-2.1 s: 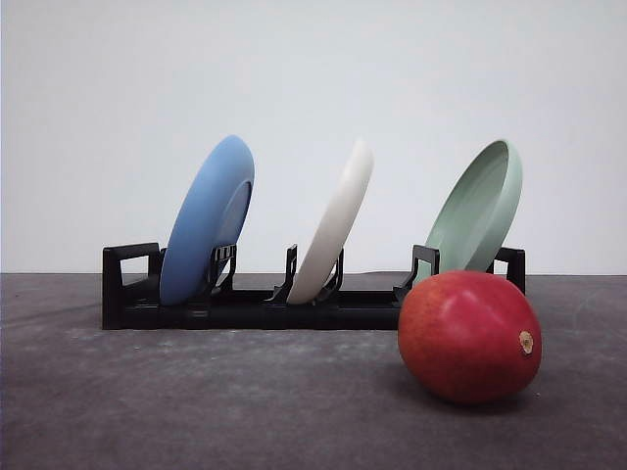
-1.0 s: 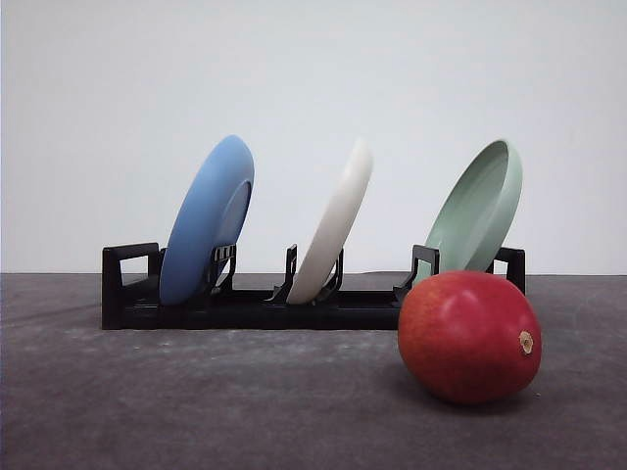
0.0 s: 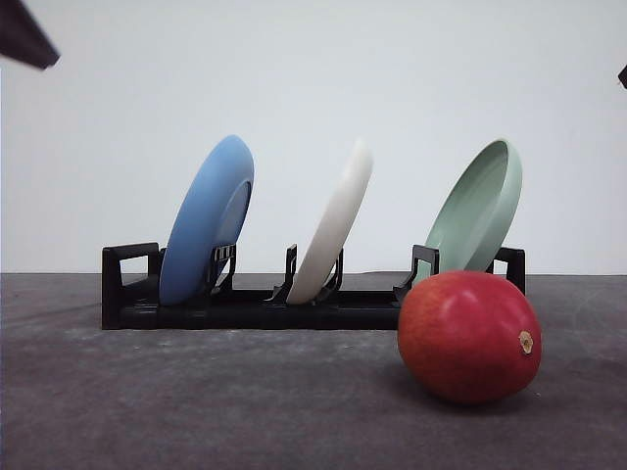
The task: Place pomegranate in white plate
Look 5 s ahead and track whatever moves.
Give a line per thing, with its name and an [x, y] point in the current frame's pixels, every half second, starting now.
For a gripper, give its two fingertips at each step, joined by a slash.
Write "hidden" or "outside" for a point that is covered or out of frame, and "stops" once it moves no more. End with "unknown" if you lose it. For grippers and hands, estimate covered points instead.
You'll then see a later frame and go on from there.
white plate: [331, 222] [331, 222] [331, 222] [331, 222] [329, 218] [327, 213] [323, 209] [312, 147] [235, 132] [170, 197] [184, 269]
robot's left gripper: [67, 65]/[69, 64] [114, 28]/[137, 5] [267, 89]/[295, 77] [348, 169]/[380, 168] [371, 200]/[378, 200] [376, 194]/[377, 194] [371, 153]/[372, 153] [355, 71]/[356, 71] outside [268, 76]/[269, 75] [302, 238]/[303, 238]
robot's right gripper: [616, 77]/[617, 78] [589, 49]/outside [588, 47]/outside [588, 47]/outside [588, 47]/outside [589, 48]/outside [589, 48]/outside [589, 48]/outside [589, 48]/outside [594, 60]/outside [595, 62]/outside

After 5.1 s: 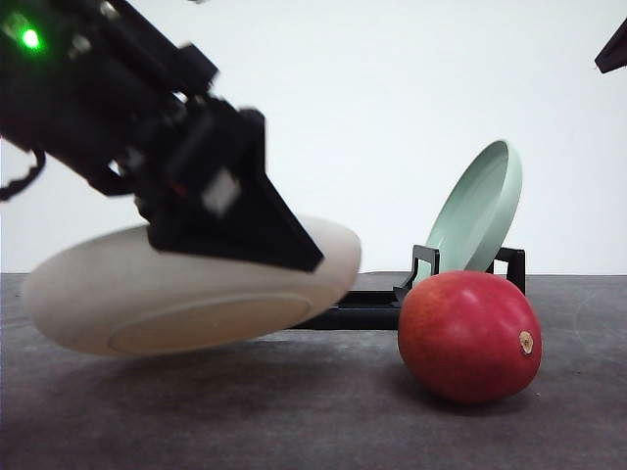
white plate: [191, 284] [195, 319] [199, 356] [201, 379] stops
red pomegranate: [469, 337] [469, 337] [469, 337] [469, 337] [469, 337] [469, 337] [469, 337] [461, 305] [377, 245] [247, 272] [225, 320]
robot's left gripper: [316, 253]/[316, 254] [328, 335]/[332, 342] [309, 271]/[351, 266] [106, 194]/[145, 172] [21, 149]/[62, 133] stops
robot's right gripper: [595, 62]/outside [595, 62]/outside [595, 63]/outside [595, 63]/outside [547, 80]/[592, 129] [436, 205]/[514, 236] [406, 328]/[497, 348] [418, 350]/[490, 366] [295, 222]/[358, 244] [170, 295]/[241, 309] [150, 329]/[244, 341]

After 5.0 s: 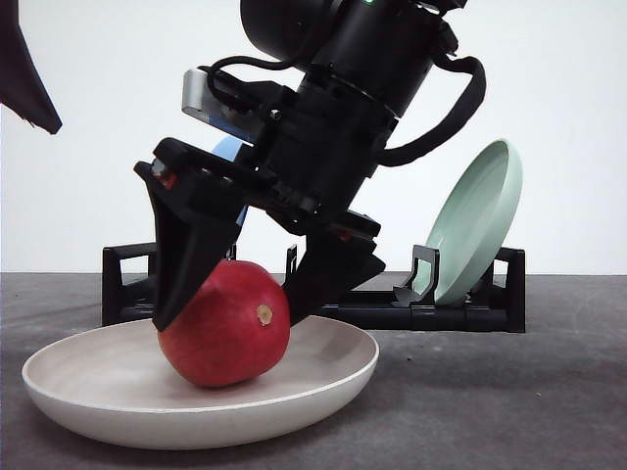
robot's left gripper: [21, 149]/[61, 134] [21, 149]/[61, 134] [21, 149]/[61, 134] [20, 151]/[54, 139] [35, 146]/[36, 145] [2, 152]/[4, 151] outside stops
robot's right gripper: [150, 329]/[244, 341] [180, 196]/[260, 226] [403, 187]/[464, 224] [534, 168]/[597, 198] [558, 167]/[562, 168] [558, 166]/[561, 168] [558, 166]/[562, 168] [558, 166]/[561, 168] [558, 166]/[561, 168] [619, 156]/[623, 156] outside

